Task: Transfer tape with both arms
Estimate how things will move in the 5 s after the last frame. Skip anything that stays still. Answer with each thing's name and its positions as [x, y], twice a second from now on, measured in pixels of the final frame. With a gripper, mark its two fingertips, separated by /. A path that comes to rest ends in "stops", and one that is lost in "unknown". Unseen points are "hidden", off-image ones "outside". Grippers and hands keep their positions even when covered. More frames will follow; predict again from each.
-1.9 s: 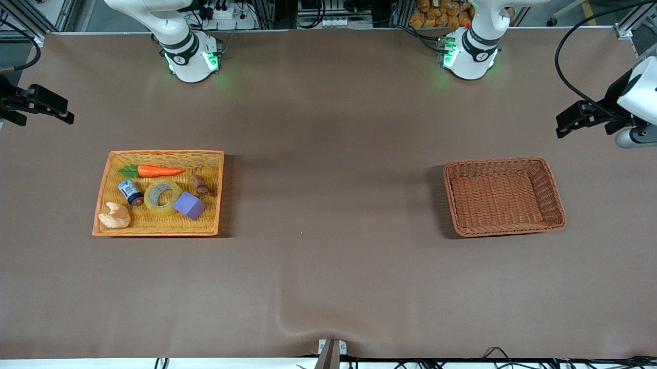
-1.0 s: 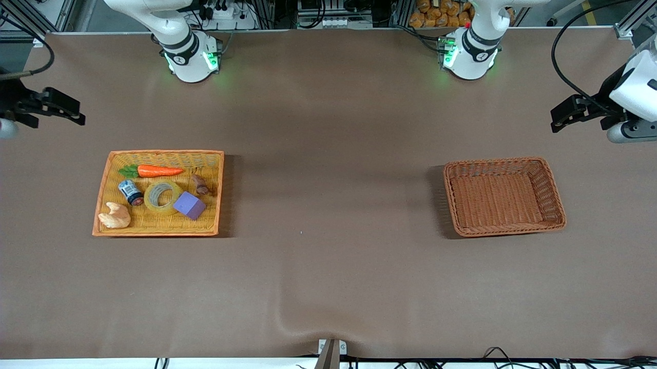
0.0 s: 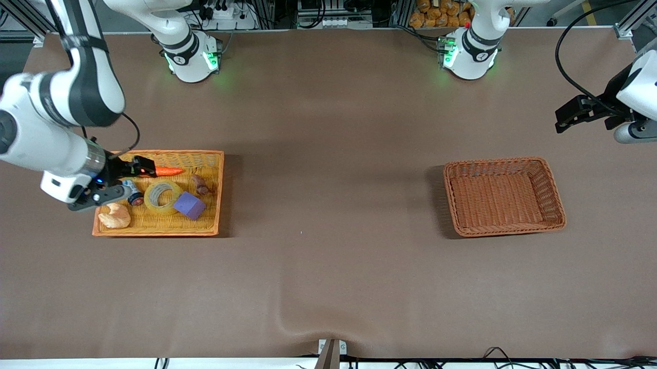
yellow tape roll: [162, 197] [162, 197] [162, 197] [173, 196] [196, 195] [219, 193] [270, 191] [322, 198] [327, 197] stops
robot's left gripper: [559, 130]/[604, 126] [560, 130]/[606, 126] [562, 130]/[608, 126] [560, 133]/[605, 129] [559, 136]/[604, 132] [564, 136]/[609, 132] [565, 136]/[610, 132] [572, 136]/[618, 133] [570, 136]/[615, 133] [568, 137]/[613, 135] [561, 137]/[606, 136]
robot's right gripper: [122, 186]/[153, 175] [148, 195]/[170, 176] [154, 197]/[173, 179] [163, 193]/[173, 183] [168, 188]/[173, 183] [172, 184]/[178, 179] [288, 180]/[295, 177] [333, 194]/[339, 193] [332, 197]/[346, 194] [281, 186]/[314, 182] [179, 164]/[218, 157]

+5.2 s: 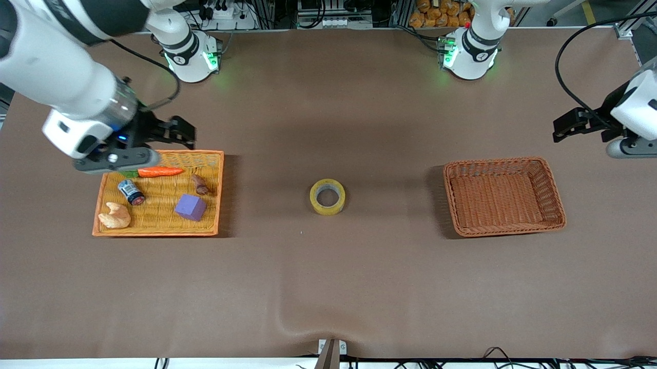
yellow tape roll: [327, 197] [327, 197] [327, 197] [327, 197] [327, 197] [327, 197] [327, 197] [327, 197] [328, 198] [332, 202] [350, 202]
robot's left gripper: [556, 139]/[601, 138] [524, 146]/[565, 148] [450, 164]/[486, 168] [381, 182]/[412, 184] [345, 195]/[373, 197] [326, 207]/[353, 211] [325, 207]/[351, 211] [325, 199]/[351, 203] [331, 201]/[351, 205] [341, 204]/[347, 206] [358, 204]/[365, 205]
robot's right gripper: [149, 151]/[190, 146] [42, 123]/[85, 125] [5, 115]/[51, 114] [11, 120]/[57, 118] [16, 122]/[61, 120] [18, 124]/[62, 122] [9, 123]/[55, 120] stops

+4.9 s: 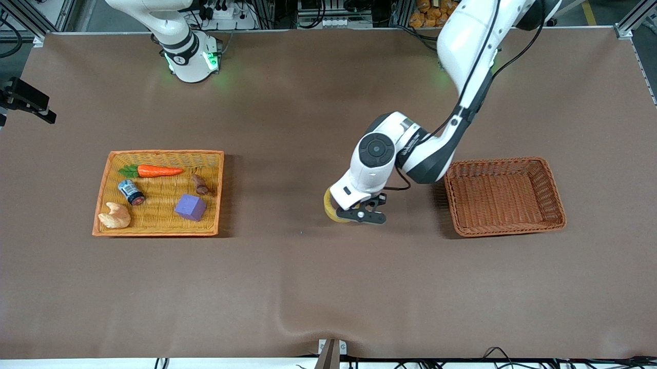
yellow tape roll: [343, 203] [402, 199] [467, 193] [497, 189] stops
robot's left gripper: [355, 205]/[362, 206] [411, 201]/[418, 201] [498, 196]/[506, 197] [513, 190]/[520, 191] [513, 195]/[523, 197] [518, 198]/[550, 207] [528, 184]/[567, 191] [518, 160]/[561, 160] [532, 161]/[575, 159] [538, 147]/[581, 145] [547, 133]/[591, 132]

